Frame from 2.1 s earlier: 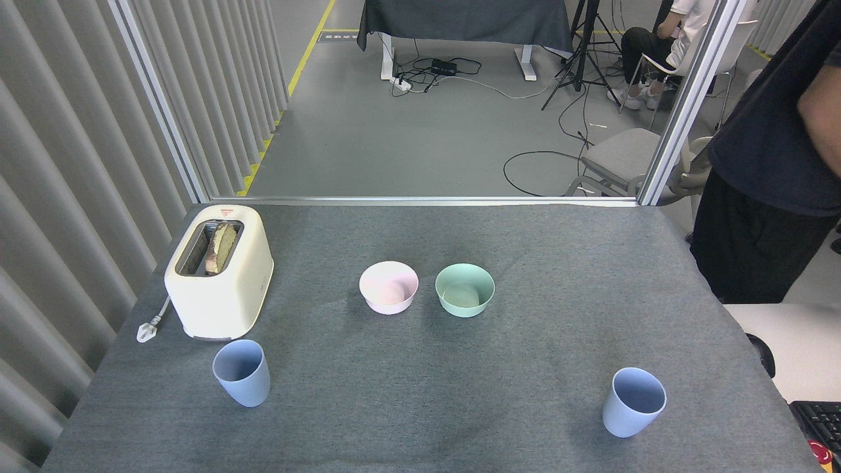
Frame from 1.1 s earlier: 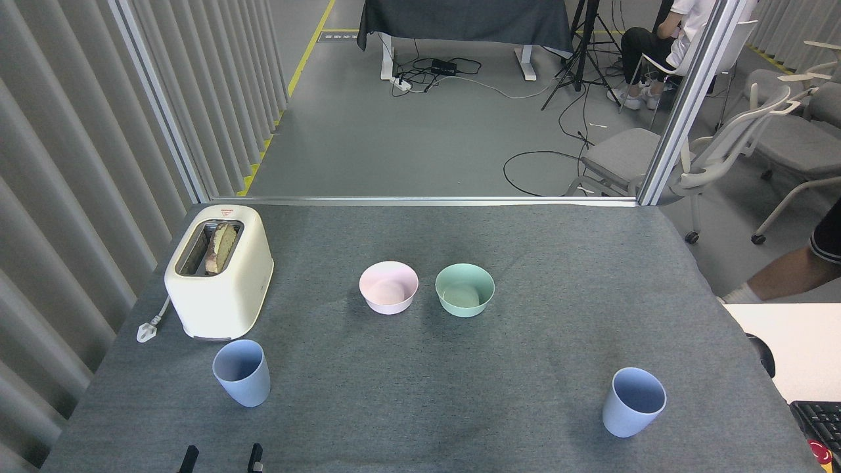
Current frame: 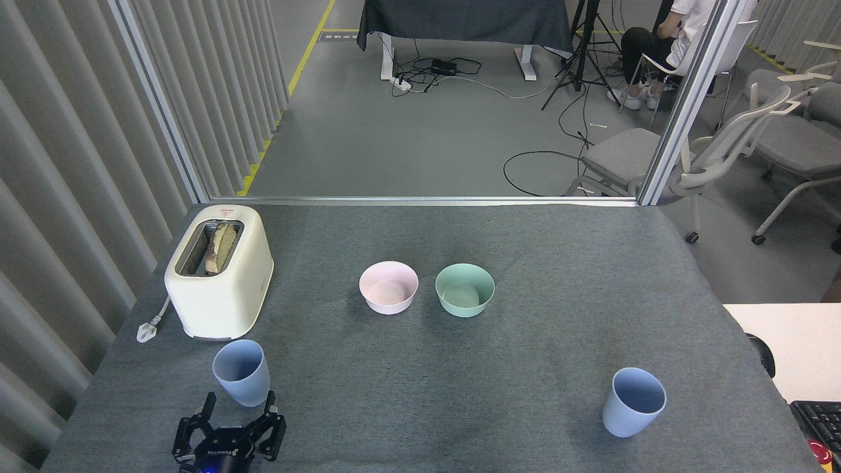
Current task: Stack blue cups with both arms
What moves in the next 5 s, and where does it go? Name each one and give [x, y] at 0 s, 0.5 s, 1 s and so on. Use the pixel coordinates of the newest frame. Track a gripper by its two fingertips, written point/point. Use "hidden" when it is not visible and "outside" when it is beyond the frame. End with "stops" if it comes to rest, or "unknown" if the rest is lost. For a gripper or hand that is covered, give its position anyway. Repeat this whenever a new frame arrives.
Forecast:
blue cup: [242, 373] [242, 373] [243, 368] [330, 361] [414, 388] [427, 398] [424, 403] stops
robot's left gripper: [211, 392]/[266, 389] [216, 374]/[269, 371] [229, 355]/[262, 353] [315, 339]/[346, 347] [419, 371]/[450, 387] [407, 374]/[454, 398] [397, 391]/[446, 414] [304, 445]/[359, 460] [242, 465]/outside stops
robot's right gripper: outside outside outside outside outside outside outside outside [697, 455]/[637, 456] [668, 416]/[613, 419] [658, 400]/[605, 404]

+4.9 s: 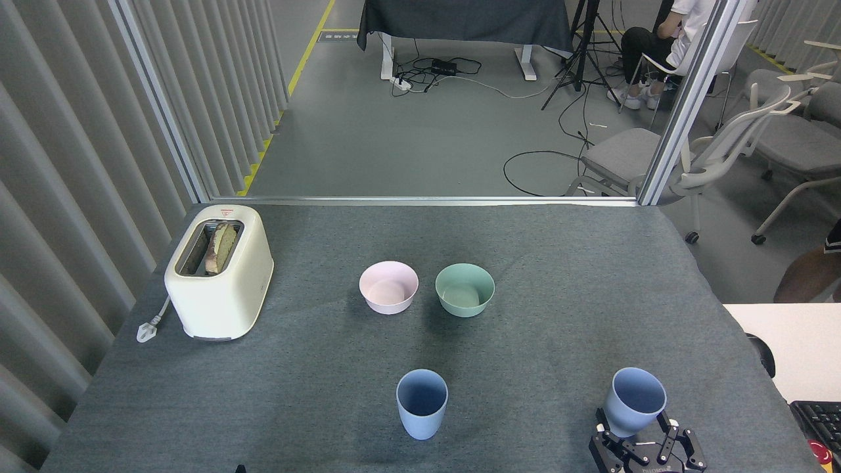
blue cup: [633, 402] [623, 388] [565, 352] [414, 324] [413, 359] [414, 368] [417, 380] [427, 384] stops
robot's left gripper: [241, 464]/[300, 472] [239, 464]/[299, 472] [240, 465]/[299, 472] [241, 468]/outside [241, 468]/outside [241, 467]/outside [241, 467]/outside [240, 468]/outside [240, 468]/outside [240, 463]/[299, 469] [225, 454]/[285, 457]
robot's right gripper: [659, 403]/[605, 407] [641, 388]/[606, 392] [582, 334]/[546, 341] [430, 311]/[391, 328] [432, 343]/[392, 361] [434, 353]/[394, 370] [436, 367]/[395, 385] [458, 370]/[405, 390] [466, 323]/[408, 342] [608, 371]/[549, 376] outside

